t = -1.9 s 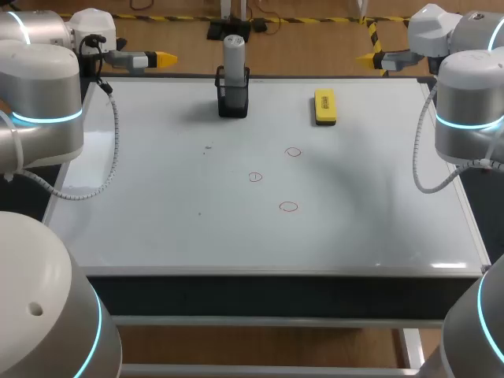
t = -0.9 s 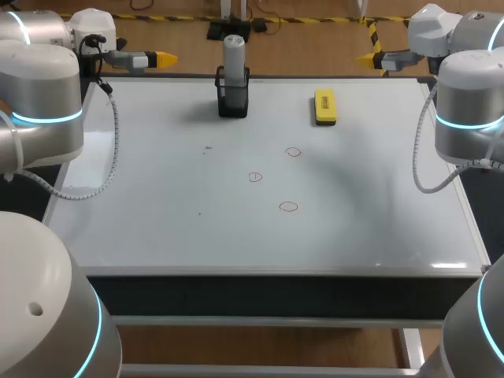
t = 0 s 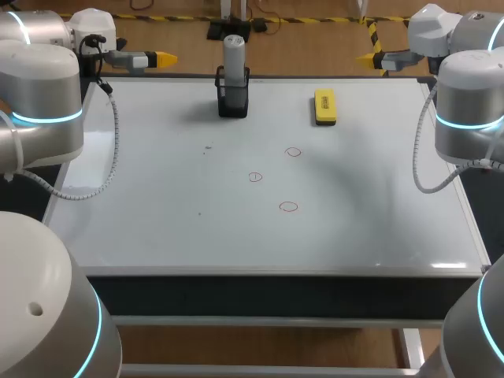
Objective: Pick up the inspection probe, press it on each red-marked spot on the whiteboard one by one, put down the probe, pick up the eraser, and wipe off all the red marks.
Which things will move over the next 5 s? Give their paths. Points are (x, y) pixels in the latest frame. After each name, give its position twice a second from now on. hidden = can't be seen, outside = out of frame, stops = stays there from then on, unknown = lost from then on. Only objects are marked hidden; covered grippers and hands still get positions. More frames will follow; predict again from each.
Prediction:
gray cylindrical probe: (235, 72) (235, 72) (235, 72) (235, 72) (235, 72) (235, 72) (235, 72) (235, 69) (238, 65) (233, 46) (223, 35)
robot's left gripper: (148, 49) (148, 49) (148, 49) (170, 50) (199, 48) (226, 52) (240, 50) (245, 51) (249, 49) (244, 31) (233, 15)

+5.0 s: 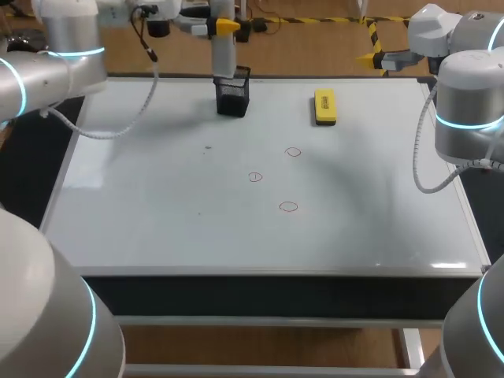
gray cylindrical probe: (223, 35) (193, 57) (163, 78) (143, 92) stops
robot's left gripper: (233, 15) (194, 34) (164, 63) (151, 74) stops
robot's right gripper: (382, 42) (382, 42) (382, 42) (382, 42) (369, 46) (337, 64) (336, 62) (332, 58) (327, 80) (329, 86) (323, 88)

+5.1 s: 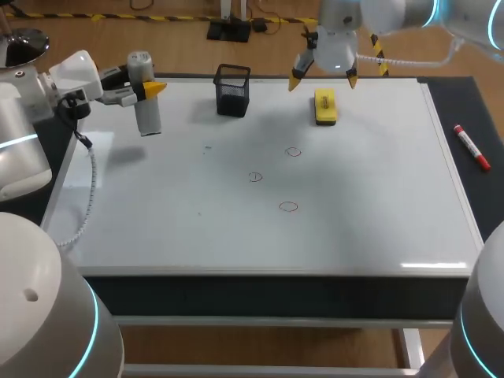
gray cylindrical probe: (144, 94) (144, 94) (144, 94) (144, 94) (144, 94) (144, 94) (144, 94) (144, 94) (144, 94) (151, 93) (191, 97)
yellow whiteboard eraser: (325, 107) (325, 107) (325, 107) (325, 107) (326, 106) (330, 98) (361, 91) (390, 106) (398, 110) stops
robot's left gripper: (152, 75) (152, 75) (152, 74) (152, 74) (152, 74) (152, 74) (152, 74) (152, 74) (152, 74) (160, 75) (208, 77)
robot's right gripper: (323, 89) (328, 100) (328, 102) (327, 105) (327, 105) (331, 95) (363, 89) (394, 106) (398, 109) stops

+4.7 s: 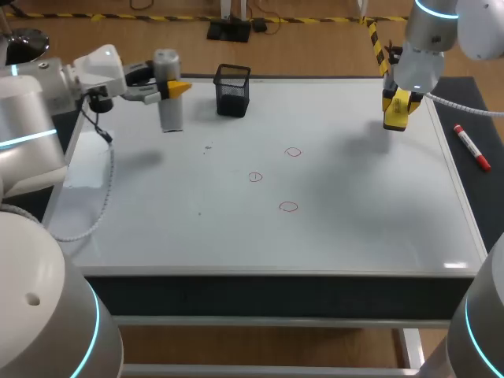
gray cylindrical probe: (169, 91) (211, 103) (234, 121) (244, 134) (249, 138) (249, 137) (248, 135) (234, 124) (191, 113) (158, 114) (146, 117)
robot's left gripper: (181, 72) (228, 84) (247, 106) (258, 117) (260, 123) (261, 122) (261, 122) (248, 108) (200, 94) (161, 97) (155, 98)

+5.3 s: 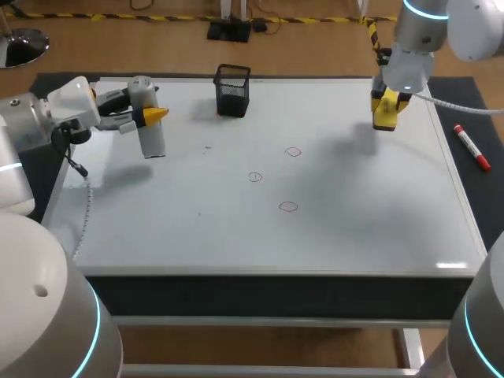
yellow whiteboard eraser: (386, 109) (350, 125) (310, 146) (273, 162) (266, 171) (258, 179) (258, 182) (265, 181) (274, 172) (269, 161) (255, 172)
robot's right gripper: (387, 108) (351, 124) (312, 143) (275, 158) (256, 169) (254, 176) (256, 180) (265, 176) (278, 171) (268, 154) (250, 167)

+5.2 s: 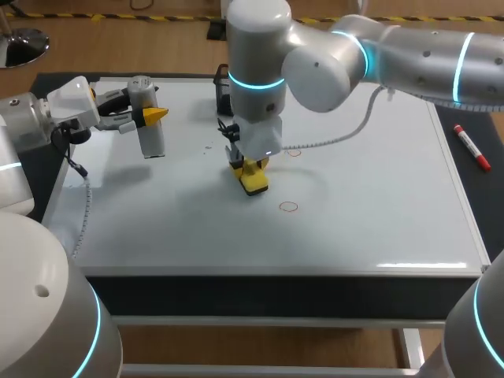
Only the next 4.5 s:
gray cylindrical probe: (146, 117) (146, 117) (146, 117) (146, 117) (146, 117) (146, 117) (146, 117) (146, 117) (163, 114) (187, 110)
yellow whiteboard eraser: (250, 176) (256, 175) (265, 168) (282, 149) (313, 119) (366, 100) (375, 100) (383, 99) (388, 99) (388, 99)
robot's left gripper: (155, 98) (155, 98) (155, 98) (155, 98) (155, 98) (155, 98) (155, 98) (155, 98) (170, 99) (220, 93)
robot's right gripper: (250, 171) (255, 171) (268, 165) (274, 142) (316, 115) (370, 96) (386, 96) stops

